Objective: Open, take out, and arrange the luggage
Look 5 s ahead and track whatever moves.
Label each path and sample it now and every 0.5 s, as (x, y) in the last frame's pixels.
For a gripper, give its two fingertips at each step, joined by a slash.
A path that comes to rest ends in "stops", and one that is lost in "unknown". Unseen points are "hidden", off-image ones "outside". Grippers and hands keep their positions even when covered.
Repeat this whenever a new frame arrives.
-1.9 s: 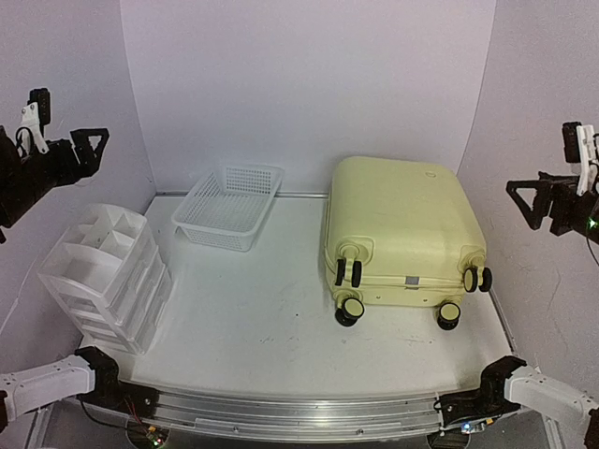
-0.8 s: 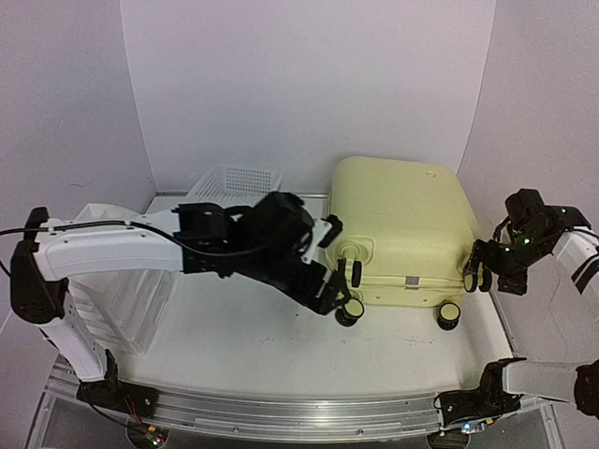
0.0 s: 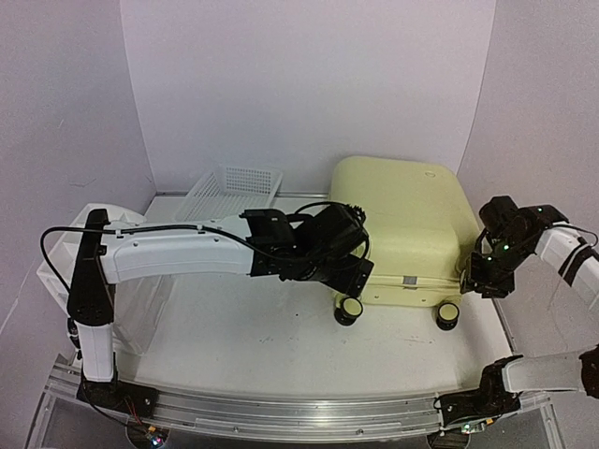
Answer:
pale yellow suitcase: (405, 236) (370, 232) (350, 230) (350, 230) (349, 231) (346, 238) (324, 270) (321, 273) (329, 272) (349, 275) (349, 275)
robot's left gripper: (325, 259)/(363, 276) (266, 250)/(297, 260) (221, 235)/(263, 245) (329, 266)/(367, 285) (357, 276)/(373, 286) (336, 285)/(354, 297) (229, 309)/(265, 333) (218, 270)/(257, 266) (251, 250)/(292, 252) (365, 210)/(395, 211) (273, 205)/(310, 209)
robot's right gripper: (462, 290)/(480, 295) (411, 301)/(432, 300) (363, 279)/(405, 267) (420, 218)/(451, 233) (435, 227)/(466, 242) (435, 195)/(464, 213) (409, 190)/(431, 212) (381, 197)/(400, 218) (401, 221)/(423, 240) (426, 250)/(450, 271) (427, 247)/(456, 263)

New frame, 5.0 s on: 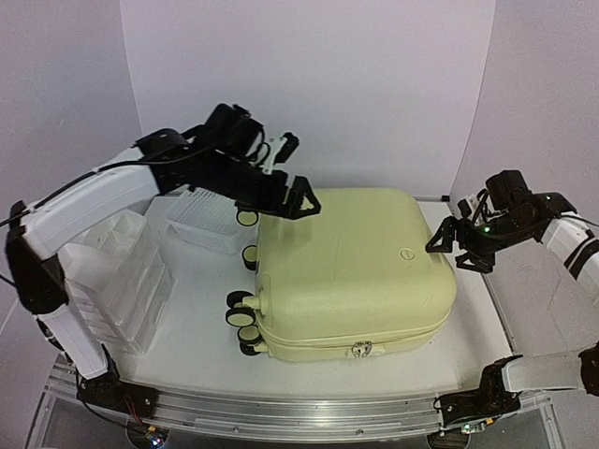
pale yellow suitcase: (349, 275) (349, 275) (363, 268) (370, 258) stops
robot's left gripper: (283, 206)/(319, 210) (250, 256)/(287, 250) (281, 237)/(312, 227) (315, 203)/(344, 198) (248, 194)/(279, 193) (301, 313)/(328, 328) (329, 323)/(341, 330) (339, 314)/(348, 318) (345, 315)/(352, 318) (346, 312)/(354, 315) (330, 314)/(342, 317)
robot's right gripper: (428, 248)/(457, 264) (422, 241)/(451, 257) (426, 241)/(454, 259) (437, 240)/(468, 255) (435, 245)/(470, 251) (421, 244)/(457, 250) stops

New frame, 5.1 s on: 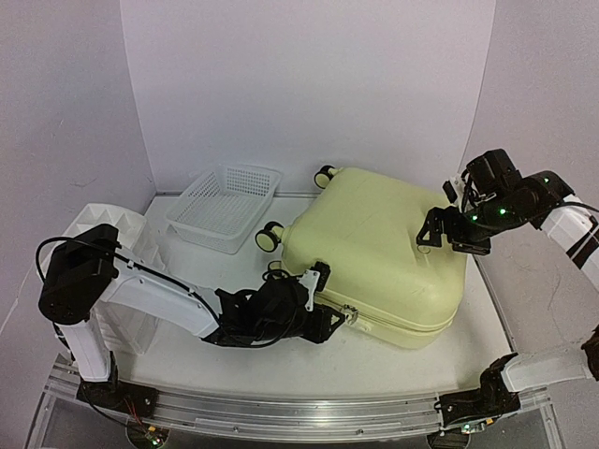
robot's left gripper: (330, 314)/(342, 317) (334, 309)/(343, 312) (337, 310)/(347, 314) (340, 310)/(343, 311) (316, 306)/(319, 307) (275, 283)/(276, 284) (239, 277)/(258, 283) (229, 194)/(262, 199) (264, 217)/(284, 215) (266, 229)/(278, 226) (310, 266)/(318, 263)
robot's right gripper: (418, 241)/(452, 248) (418, 241)/(452, 248) (417, 241)/(452, 247) (417, 240)/(452, 247) (418, 241)/(453, 247) (428, 251)/(466, 250) (430, 253)/(467, 250) (417, 259)/(453, 250) (381, 284)/(416, 263) (384, 286)/(422, 259) (427, 270)/(460, 242)

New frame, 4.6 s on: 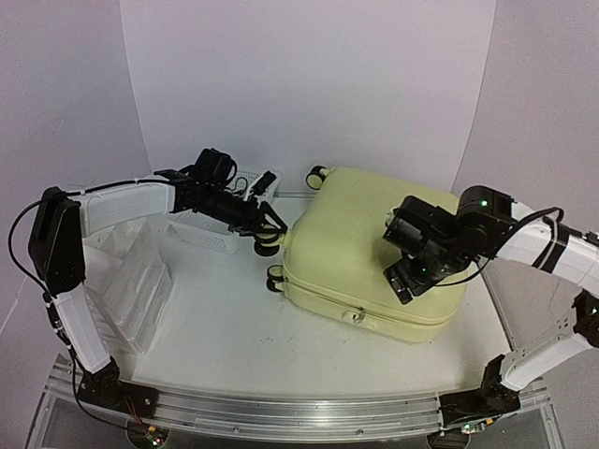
pale yellow suitcase: (373, 253) (376, 250) (380, 248) (383, 247) stops
robot's left gripper: (276, 234)/(287, 231) (312, 270)/(320, 266) (319, 274)/(326, 268) (318, 279)/(328, 272) (315, 284)/(325, 281) (316, 289)/(322, 286) (314, 290)/(318, 285) (308, 295)/(313, 287) (286, 273)/(302, 271) (305, 294)/(316, 283) (315, 298)/(323, 288)
robot's right gripper: (397, 283)/(436, 258) (412, 272)/(442, 238) (345, 319)/(347, 269) (341, 303)/(347, 250) (344, 308)/(348, 258) (337, 320)/(335, 269) (323, 322)/(322, 272) (314, 304)/(315, 278) (316, 303)/(317, 276) (318, 301)/(320, 275) (321, 302)/(325, 263)

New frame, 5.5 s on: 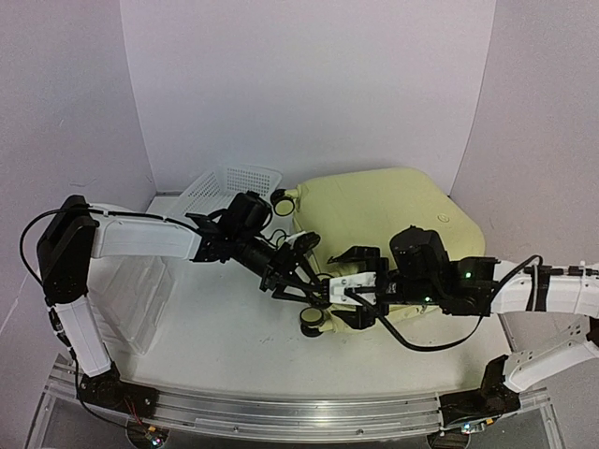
robot's left gripper: (315, 299)/(323, 289) (315, 299)/(323, 287) (269, 271)/(280, 269) (289, 312)/(306, 337) (329, 309)/(348, 326) (327, 309)/(341, 318) (337, 306)/(347, 313) (338, 303)/(342, 305) (334, 305)/(334, 306) (325, 308)/(326, 309) (296, 305)/(309, 313)
robot's right gripper: (333, 311)/(333, 261) (317, 300)/(316, 273) (316, 302)/(316, 270) (304, 285)/(308, 254) (302, 284)/(308, 253) (302, 283)/(309, 253) (303, 283)/(311, 253) (305, 281)/(313, 252) (305, 280)/(313, 251) (308, 280)/(313, 251) (320, 286)/(324, 257)

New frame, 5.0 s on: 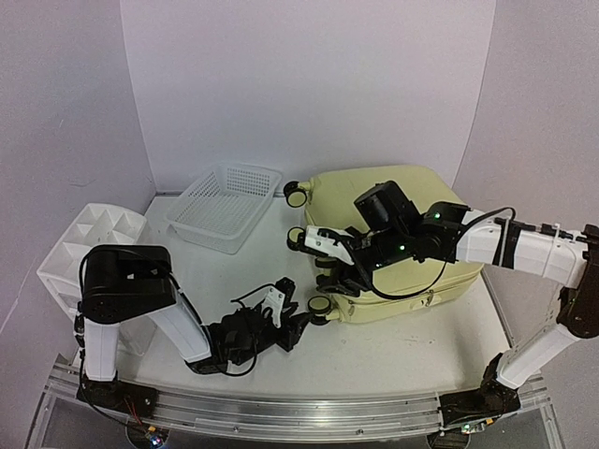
robot's left gripper: (297, 305)/(311, 314) (328, 303)/(346, 315) (333, 297)/(348, 306) (339, 300)/(343, 303) (335, 300)/(336, 300) (328, 298)/(329, 298) (329, 298)/(330, 298) (327, 288)/(328, 289) (328, 282)/(329, 283) (322, 262)/(323, 262) (308, 250)/(308, 250)
robot's right gripper: (320, 286)/(324, 257) (312, 276)/(320, 249) (311, 274)/(320, 248) (310, 273)/(320, 247) (310, 273)/(320, 247) (309, 273)/(318, 247) (309, 272)/(316, 246) (317, 267)/(321, 242) (324, 273)/(324, 248) (339, 288)/(336, 262) (368, 311)/(363, 281)

